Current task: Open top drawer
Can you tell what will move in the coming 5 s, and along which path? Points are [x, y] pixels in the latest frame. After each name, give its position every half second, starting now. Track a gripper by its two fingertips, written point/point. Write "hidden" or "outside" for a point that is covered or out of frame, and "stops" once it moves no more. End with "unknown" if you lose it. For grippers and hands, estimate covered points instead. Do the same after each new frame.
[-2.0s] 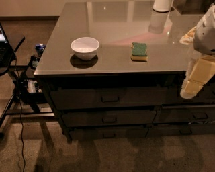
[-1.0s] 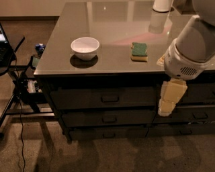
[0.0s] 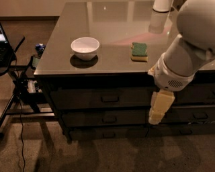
robot gripper with yellow fingers: [149, 73]/[153, 122] [143, 81]/[146, 128] [136, 88]/[138, 133] [131, 94]/[132, 136] [129, 95]/[128, 135] [128, 91]/[124, 128] [128, 90]/[122, 123] [127, 90]/[121, 122] [127, 90]/[121, 120] [128, 90]/[121, 119] [129, 89]/[123, 117]

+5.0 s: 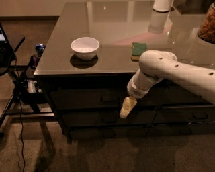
dark gray drawer with metal handle: [109, 85] [109, 85] [109, 85] [109, 85] [109, 85] [110, 90] [110, 96] [110, 96] [110, 97] [110, 100] [110, 103]
robot gripper with yellow fingers: [129, 89]/[123, 117] [128, 88]/[122, 115] [127, 88]/[121, 115] [125, 89]/[120, 116] [124, 91]/[119, 119] [126, 94]/[122, 123] [134, 99]/[131, 130] [135, 100]/[131, 132] [135, 102]/[132, 137] [140, 106]/[139, 144] [145, 110]/[145, 150]

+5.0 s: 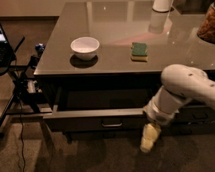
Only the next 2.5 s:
dark gray drawer with metal handle: [110, 103] [111, 108] [111, 111] stops
robot gripper with yellow fingers: [145, 110]/[145, 150] [155, 116]/[155, 159] [153, 116]/[153, 157] [146, 113]/[144, 151] [142, 115]/[139, 152] [141, 117]/[137, 153]

